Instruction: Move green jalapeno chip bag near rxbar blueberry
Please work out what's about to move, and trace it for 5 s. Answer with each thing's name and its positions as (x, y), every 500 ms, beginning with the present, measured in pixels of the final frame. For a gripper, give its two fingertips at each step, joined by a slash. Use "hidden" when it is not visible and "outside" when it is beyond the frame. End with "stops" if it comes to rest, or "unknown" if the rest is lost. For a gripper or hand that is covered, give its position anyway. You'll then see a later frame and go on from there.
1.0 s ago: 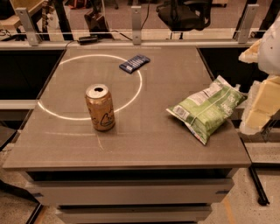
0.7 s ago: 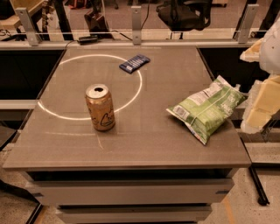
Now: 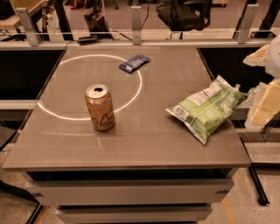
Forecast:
green jalapeno chip bag: (206, 109) (206, 109) (206, 109) (206, 109) (206, 109) (206, 109) (205, 109) (203, 110) (202, 108) (202, 83) (196, 68)
robot gripper with yellow fingers: (250, 127)/(244, 61) (245, 126)/(241, 66) (232, 126)/(234, 70) (229, 127)/(233, 72) (227, 128)/(231, 77) (225, 130)/(229, 84) (222, 129)/(225, 90) (219, 126)/(221, 95) (219, 119)/(220, 105) (218, 94)/(218, 82) (212, 78)/(211, 67)

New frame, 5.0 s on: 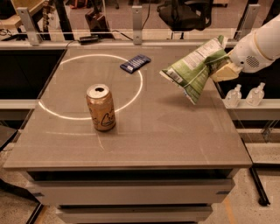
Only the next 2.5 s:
green jalapeno chip bag: (196, 68) (196, 67) (192, 60) (185, 51) (177, 44) (166, 46)
robot gripper with yellow fingers: (212, 78)/(211, 67) (212, 78)/(211, 67) (206, 71)/(206, 60) (199, 61)/(199, 51) (190, 54)/(189, 45) (179, 56)/(179, 47)

